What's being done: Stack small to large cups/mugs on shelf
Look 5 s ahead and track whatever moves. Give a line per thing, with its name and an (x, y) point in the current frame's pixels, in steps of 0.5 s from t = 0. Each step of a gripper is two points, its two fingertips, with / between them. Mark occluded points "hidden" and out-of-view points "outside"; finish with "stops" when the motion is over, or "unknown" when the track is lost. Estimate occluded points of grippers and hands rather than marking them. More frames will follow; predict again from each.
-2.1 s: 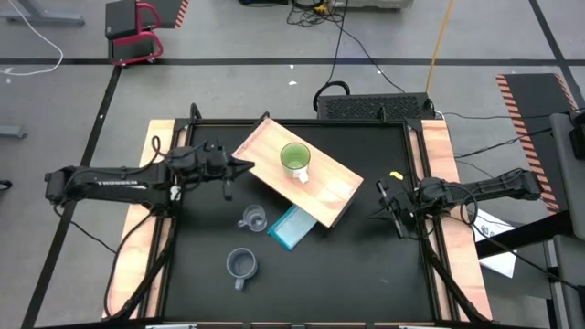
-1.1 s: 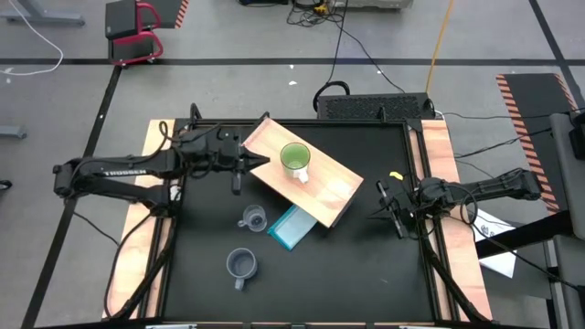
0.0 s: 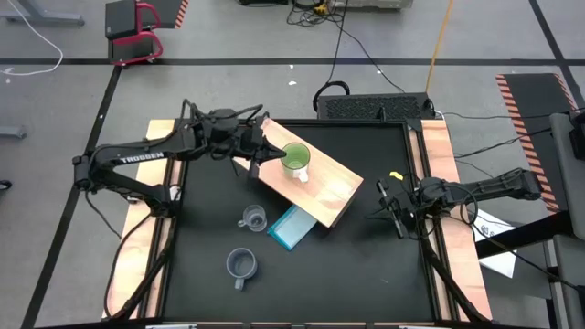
left gripper: (286, 155)/(286, 153) (285, 153)/(286, 150) (284, 150)/(285, 148) (283, 148)/(285, 146) (280, 144)/(281, 141) (279, 140)/(279, 136) (278, 141)/(279, 137) (298, 147)/(298, 144) (295, 157)/(297, 154) (290, 163)/(296, 144) (287, 164)/(298, 137)

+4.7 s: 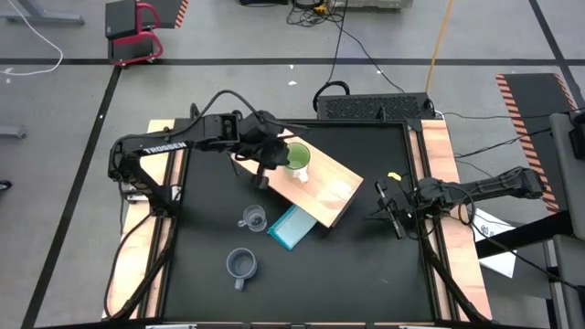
white mug with green interior: (295, 160) (295, 160) (295, 160) (295, 160) (295, 160) (295, 159) (293, 157) (284, 150) (269, 149) (264, 148) (264, 147)
left gripper: (288, 164)/(297, 136) (287, 164)/(298, 137) (283, 173)/(300, 143) (283, 172)/(298, 141) (288, 171)/(299, 141) (288, 169)/(295, 153) (286, 167)/(290, 158) (275, 159)/(279, 153) (255, 156)/(259, 152) (249, 155)/(254, 151) (250, 153)/(254, 149)

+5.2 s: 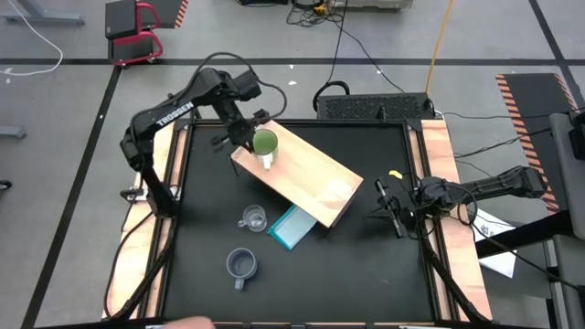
left gripper: (250, 152)/(255, 148) (252, 148)/(257, 144) (252, 149)/(261, 143) (254, 152)/(263, 144) (251, 154)/(253, 153) (243, 151)/(244, 149) (236, 152)/(237, 149) (230, 158)/(231, 155) (239, 164)/(240, 162) (240, 170)/(240, 167) (236, 178)/(236, 175)

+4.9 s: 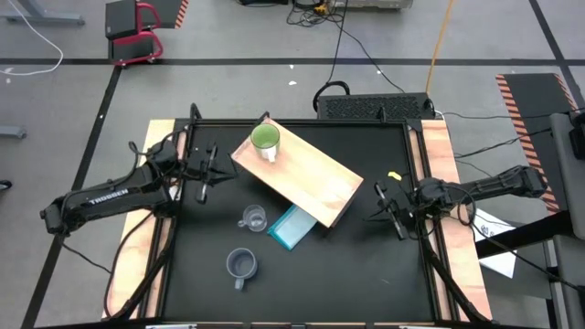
left gripper: (237, 177)/(237, 175) (235, 180)/(235, 177) (236, 183)/(236, 181) (237, 186)/(237, 185) (238, 186)/(238, 185) (237, 188)/(237, 186) (237, 190)/(237, 188) (236, 194)/(236, 192) (236, 196)/(236, 194) (237, 196)/(237, 194) (231, 200)/(231, 199)
right gripper: (363, 218)/(364, 220) (381, 223)/(382, 225) (373, 219)/(374, 221) (366, 215)/(366, 217) (383, 219)/(384, 221) (380, 212)/(380, 214) (373, 207)/(374, 208) (365, 198)/(365, 200) stops

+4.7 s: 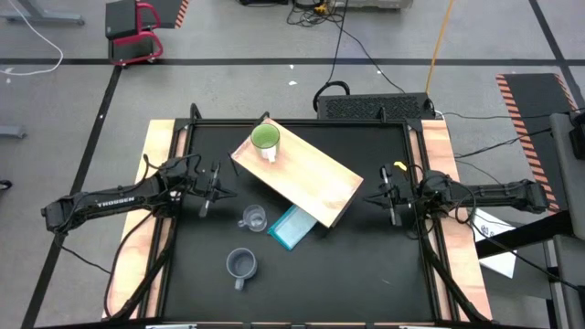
left gripper: (238, 196)/(238, 194) (226, 204)/(227, 202) (219, 211)/(220, 209) (218, 216)/(219, 214) (221, 221)/(222, 219) (226, 228)/(227, 227) (232, 236)/(233, 234) (238, 244)/(239, 242) (235, 249)/(237, 248) (233, 258)/(245, 251) (230, 265)/(248, 253)

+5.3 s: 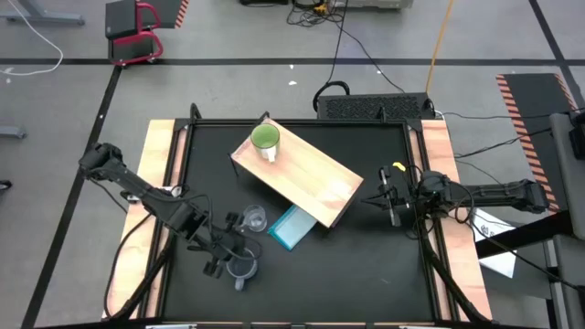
left gripper: (230, 266)/(250, 254) (231, 269)/(252, 256) (231, 271)/(252, 257) (231, 271)/(251, 257) (230, 271)/(250, 257) (229, 271)/(245, 260) (229, 270)/(240, 262) (229, 268)/(235, 264) (232, 269)/(236, 266) (236, 269)/(240, 265) (236, 259)/(240, 255)

